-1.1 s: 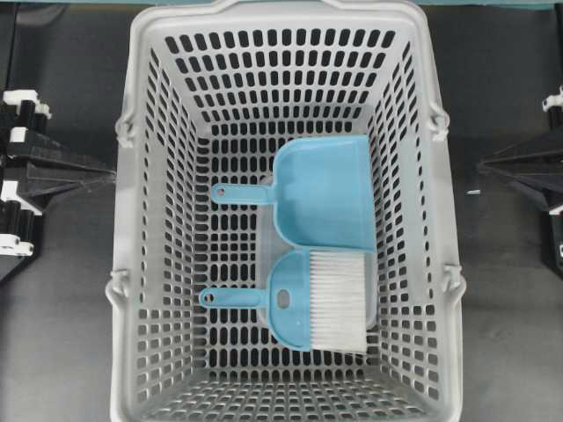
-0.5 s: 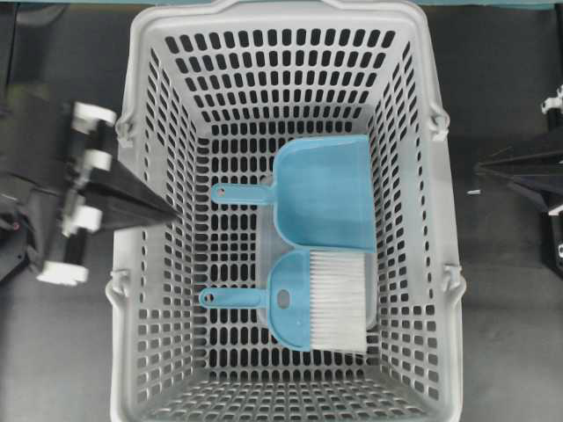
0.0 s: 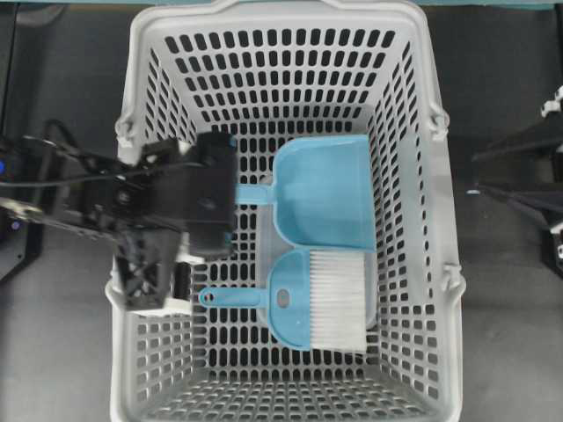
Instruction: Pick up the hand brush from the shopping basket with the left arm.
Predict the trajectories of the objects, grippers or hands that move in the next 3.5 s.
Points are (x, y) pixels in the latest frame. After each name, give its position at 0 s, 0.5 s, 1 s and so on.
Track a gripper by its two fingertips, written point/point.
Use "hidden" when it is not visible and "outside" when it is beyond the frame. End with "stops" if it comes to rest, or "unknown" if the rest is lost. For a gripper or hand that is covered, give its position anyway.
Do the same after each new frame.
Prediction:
blue hand brush with white bristles: (292, 300) (292, 300) (292, 300) (292, 300) (293, 301) (301, 300) (311, 280) (309, 278)
robot's left gripper: (233, 248)/(232, 255) (242, 262)/(240, 333) (236, 273)/(235, 337) (248, 276)/(246, 335) (249, 292)/(247, 317) (259, 298)/(258, 319) (246, 269)/(245, 296) (247, 272)/(246, 299)
robot's right gripper: (495, 203)/(493, 159) (501, 218)/(496, 144) stops

